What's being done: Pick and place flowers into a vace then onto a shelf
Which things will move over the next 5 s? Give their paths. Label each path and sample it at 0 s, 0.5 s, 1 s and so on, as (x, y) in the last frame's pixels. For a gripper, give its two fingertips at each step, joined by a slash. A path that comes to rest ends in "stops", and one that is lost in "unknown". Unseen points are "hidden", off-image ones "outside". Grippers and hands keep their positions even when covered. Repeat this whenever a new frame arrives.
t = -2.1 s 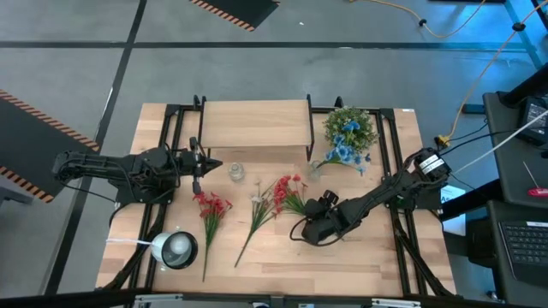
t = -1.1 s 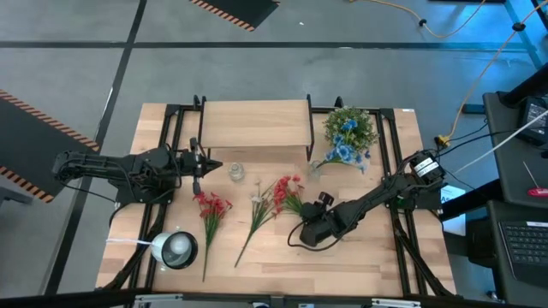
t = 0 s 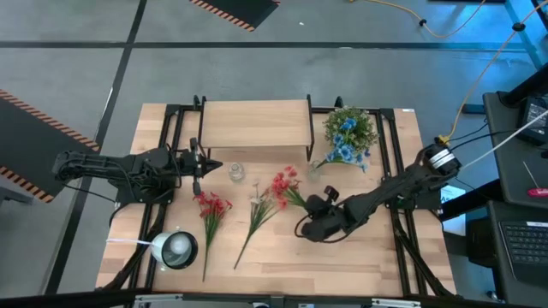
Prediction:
pink flower bunch: (297, 197) (297, 192) (295, 188) (298, 174) (297, 161) (298, 152) (300, 144) stops
robot's right gripper: (306, 209)/(306, 209) (307, 203)/(307, 202) (303, 197)/(303, 197) (303, 184)/(303, 183) (295, 167)/(296, 166) (299, 157)/(299, 156) (301, 148)/(301, 148) stops

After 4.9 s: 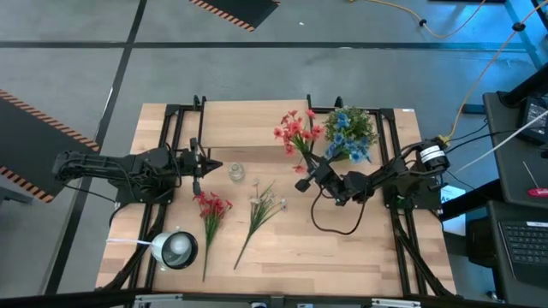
blue flower bunch: (341, 144) (340, 143) (340, 143) (341, 143) (342, 147) (343, 153) (343, 158) (342, 158) (338, 158) (337, 158) (338, 165)
robot's right gripper: (302, 149)/(302, 149) (302, 149)/(302, 148) (301, 149)/(304, 147) (303, 148)/(307, 145) (302, 147)/(303, 146) (302, 146)/(303, 146) (304, 152)/(305, 152) (304, 155)/(305, 155) (302, 158)/(303, 157) (299, 159)/(304, 157) (298, 162)/(309, 157)

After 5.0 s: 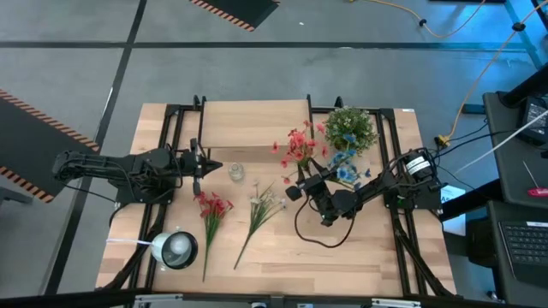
pink flower bunch: (301, 153) (301, 156) (298, 156) (299, 156) (304, 157) (306, 157) (308, 158) (312, 159) (314, 159) (311, 159) (307, 157)
robot's right gripper: (298, 162)/(309, 157) (296, 166)/(308, 159) (293, 167)/(306, 161) (298, 165)/(301, 163) (303, 166)/(303, 166) (303, 166)/(303, 166) (302, 167)/(304, 166) (298, 171)/(310, 164) (295, 173)/(310, 163) (291, 173)/(307, 163) (290, 173)/(306, 163)

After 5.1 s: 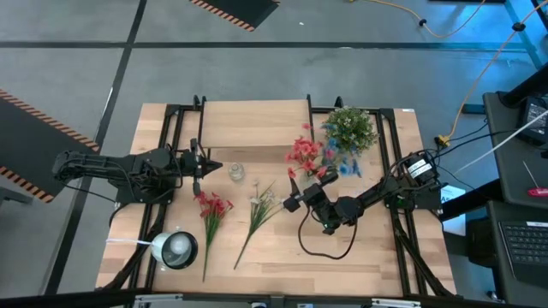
robot's right gripper: (290, 173)/(306, 163) (289, 170)/(306, 161) (289, 187)/(305, 175) (295, 222)/(309, 206) (311, 234)/(314, 229) (315, 233)/(315, 233) (316, 230)/(316, 230) (318, 207)/(318, 207) (315, 226)/(315, 226) (307, 220)/(307, 220) (313, 217)/(313, 217)

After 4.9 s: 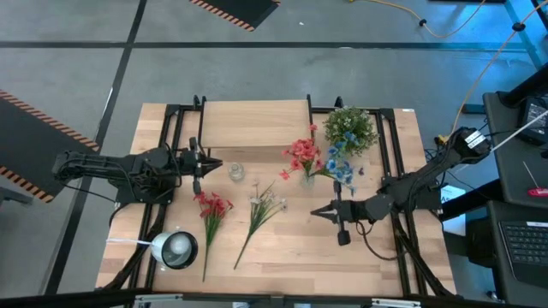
robot's left gripper: (223, 162)/(223, 164) (222, 155)/(224, 167) (231, 149)/(234, 161) (251, 174)/(252, 187) (260, 196)/(264, 207) (256, 217)/(261, 227) (253, 222)/(260, 231) (250, 226)/(257, 234) (250, 226)/(256, 234) (252, 230)/(253, 231) (255, 227)/(256, 228)
robot's right gripper: (312, 214)/(312, 214) (319, 222)/(319, 222) (317, 208)/(317, 208) (320, 219)/(320, 219) (323, 224)/(323, 224) (324, 229)/(324, 229) (327, 233)/(327, 233) stops

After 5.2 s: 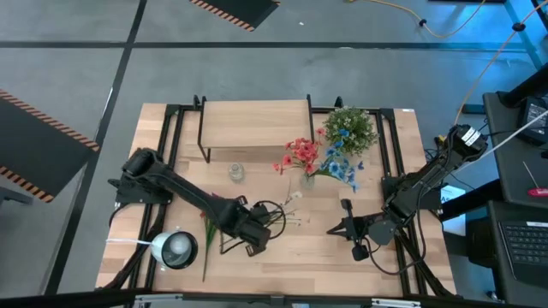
white flower bunch: (266, 221) (268, 213) (262, 193) (242, 160) (229, 147) (243, 151) (267, 163) (256, 156) (246, 149) (233, 142) (230, 141)
robot's left gripper: (256, 227)/(257, 227) (256, 221)/(256, 222) (259, 194)/(259, 195) (242, 162)/(243, 162) (231, 150)/(231, 150) (235, 151)/(236, 152) (261, 166)/(261, 167) (257, 170)/(258, 171) (247, 155)/(248, 156) (237, 152)/(237, 152) (234, 150)/(234, 151)

